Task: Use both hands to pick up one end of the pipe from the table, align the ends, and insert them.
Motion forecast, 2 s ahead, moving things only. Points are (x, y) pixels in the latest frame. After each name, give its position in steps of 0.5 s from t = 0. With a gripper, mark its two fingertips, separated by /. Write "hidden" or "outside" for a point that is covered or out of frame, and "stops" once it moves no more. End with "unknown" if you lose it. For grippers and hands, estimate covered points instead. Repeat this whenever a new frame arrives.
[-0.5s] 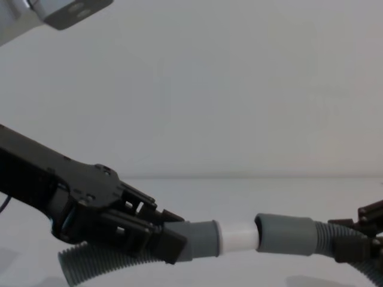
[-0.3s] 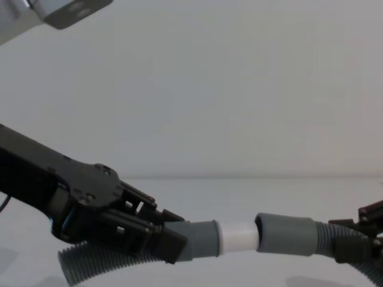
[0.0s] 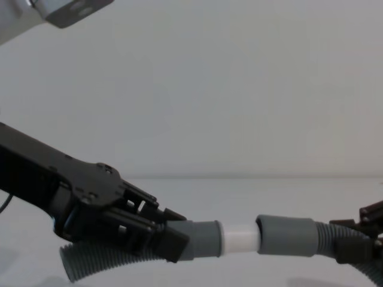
gray hose with white connector: (159, 245) (164, 245) (167, 244) stops
left gripper: (183, 250)/(183, 225) (189, 251)/(189, 226) (192, 250)/(192, 225) (195, 249)/(195, 225) (196, 248)/(196, 224)

